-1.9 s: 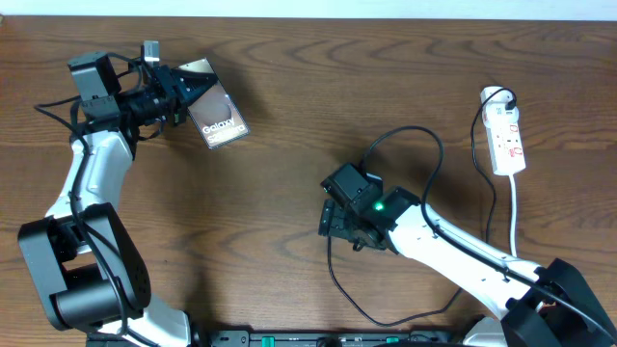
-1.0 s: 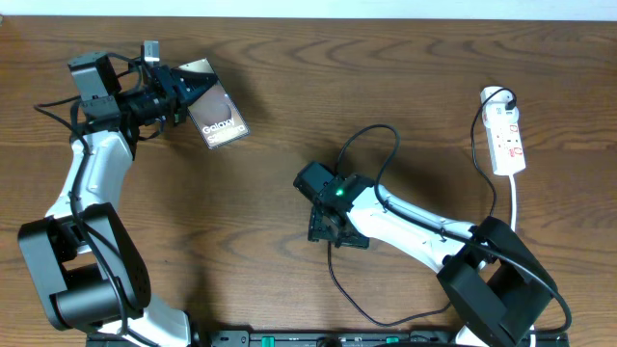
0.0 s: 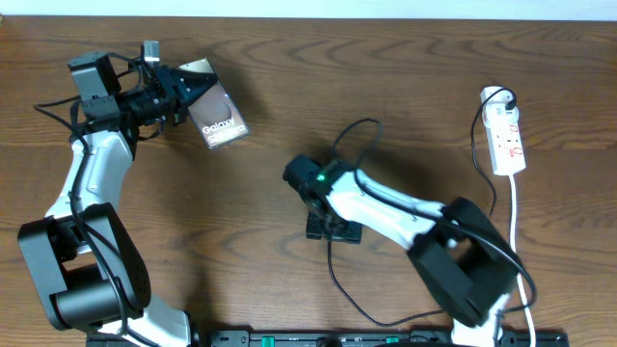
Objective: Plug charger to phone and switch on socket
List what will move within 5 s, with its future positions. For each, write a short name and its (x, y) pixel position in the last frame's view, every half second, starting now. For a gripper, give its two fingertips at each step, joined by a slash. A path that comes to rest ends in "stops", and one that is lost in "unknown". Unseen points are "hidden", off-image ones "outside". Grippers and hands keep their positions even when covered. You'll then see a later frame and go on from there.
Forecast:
Galaxy phone: (213, 103) (213, 103) (213, 103) (213, 103) (213, 103) (213, 103) (217, 101) (234, 89) (243, 82) (247, 81) (250, 80)
black charger cable: (465, 280) (465, 280) (465, 280) (462, 278) (451, 272) (442, 265) (433, 260) (421, 257) (411, 254) stops
robot's left gripper: (214, 80)/(214, 78) (214, 80)/(214, 78) (214, 80)/(214, 78) (214, 80)/(214, 78) (214, 80)/(214, 78) (214, 80)/(214, 78) (218, 80)/(219, 79) (241, 62)/(241, 61) (252, 55)/(252, 54) (259, 54)/(259, 54) (258, 53)/(258, 52)
robot's right gripper: (322, 235)/(349, 238) (323, 233)/(344, 236) (329, 233)/(336, 234) (331, 233)/(334, 233) (328, 225)/(328, 225) (305, 164)/(305, 164) (301, 156)/(301, 156) (294, 148)/(294, 148) (274, 149)/(274, 149) stops

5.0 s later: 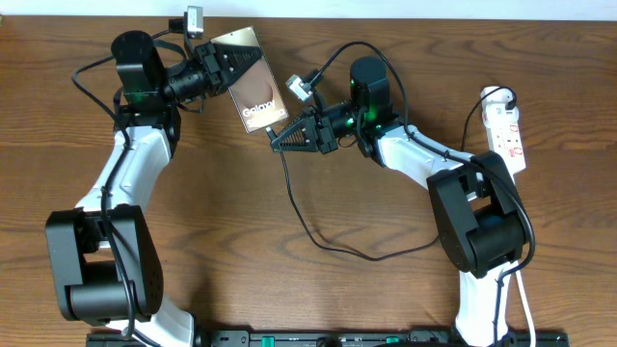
Galaxy phone: (250, 80) (249, 79) (249, 78) (244, 70) (240, 61) stops
black charger cable: (407, 252) (407, 251) (407, 251) (401, 247) (395, 243) stops
robot's left gripper: (258, 53)/(258, 52) (258, 52)/(259, 52) (259, 51)/(259, 51) (258, 49)/(258, 49) (244, 31)/(245, 31) stops
robot's right gripper: (273, 146)/(273, 146) (273, 145)/(273, 145) (273, 145)/(273, 145) (274, 144)/(274, 144) (270, 128)/(270, 128) stops

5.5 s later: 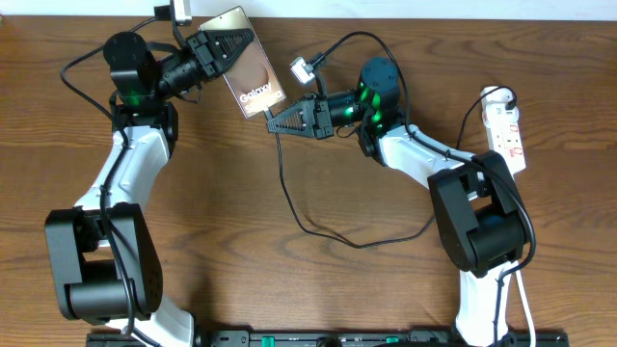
Galaxy phone: (242, 63) (225, 59) (240, 62) (238, 60) (239, 61) (242, 65) (245, 69) (245, 71) (246, 73) (246, 74) (237, 107)
robot's left gripper: (250, 35)/(251, 34) (230, 31)/(231, 30) (246, 33)/(246, 33) (241, 30)/(241, 29) (243, 33)/(243, 32) (249, 34)/(249, 34) (254, 42)/(255, 42) (255, 43)/(255, 42) (253, 41)/(254, 41) (259, 48)/(259, 48) (253, 67)/(254, 67)
robot's right gripper: (269, 126)/(269, 126) (269, 126)/(269, 126) (269, 126)/(269, 126) (269, 126)/(269, 126) (269, 126)/(269, 126) (270, 128)/(270, 128) (271, 134)/(271, 134) (270, 133)/(270, 133) (268, 129)/(268, 129) (267, 121)/(267, 117) (271, 117)/(271, 112)

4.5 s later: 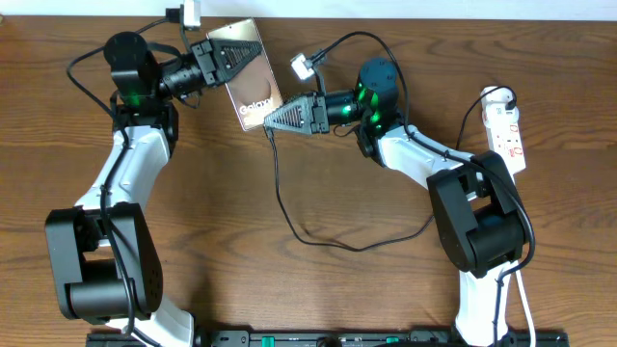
Galaxy phone: (246, 74) (237, 107) (228, 141) (220, 161) (220, 169) (221, 177) (223, 182) (229, 181) (233, 182) stops
black charger cable: (393, 241) (398, 244) (403, 248) (406, 250) (408, 252) (411, 253) (414, 255) (416, 257) (420, 259) stops
robot's left gripper: (259, 48)/(259, 48) (253, 67)/(254, 67) (241, 115)/(242, 114) (213, 146)/(215, 145) (214, 160)/(215, 159) (215, 164)/(216, 163) (221, 168)/(222, 167) (218, 170)/(231, 161) (218, 173)/(231, 164) (213, 181)/(227, 172) (211, 184)/(226, 174)
robot's right gripper: (267, 121)/(267, 117) (271, 117)/(271, 112) (282, 112)/(284, 111) stops

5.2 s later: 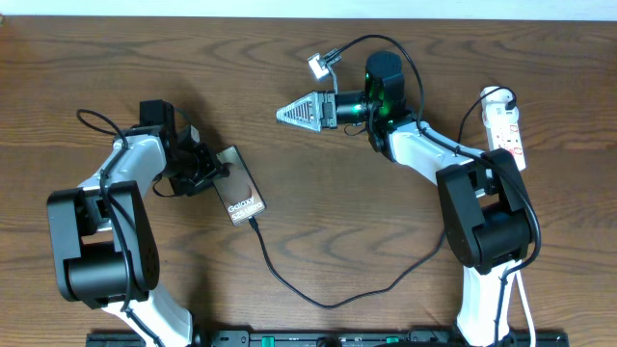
robot's left gripper: (211, 182)/(225, 173) (194, 153)/(217, 139) (195, 122)/(228, 119) (196, 122)/(229, 118) stops
robot's right gripper: (279, 115)/(283, 114) (279, 115)/(283, 114) (286, 110)/(298, 123) (393, 87)/(433, 103) (545, 105)/(591, 133) (510, 132)/(542, 149) (517, 107)/(550, 122) (502, 109)/(534, 121) (482, 115)/(513, 124) stops

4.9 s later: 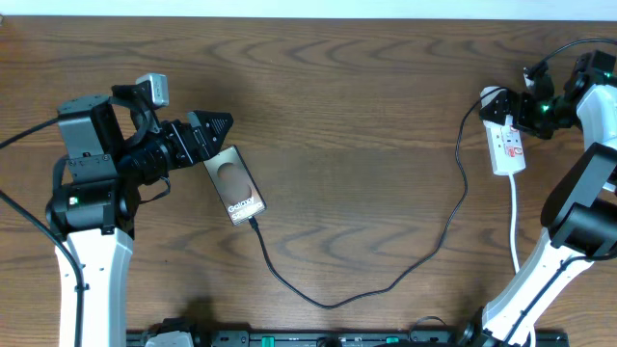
robot's left gripper: (199, 125)/(230, 117) (199, 126)/(230, 118) (199, 126)/(230, 119) (199, 126)/(230, 118) (199, 127)/(231, 119) (199, 127)/(231, 119) (198, 127)/(230, 119) (181, 144)/(226, 144) (160, 172)/(207, 174) (164, 184)/(208, 185) (171, 199)/(212, 195)
robot's right gripper: (481, 114)/(512, 125) (480, 114)/(512, 126) (479, 117)/(510, 128) (501, 141)/(536, 160) (546, 118)/(592, 144) (550, 112)/(597, 139) stops

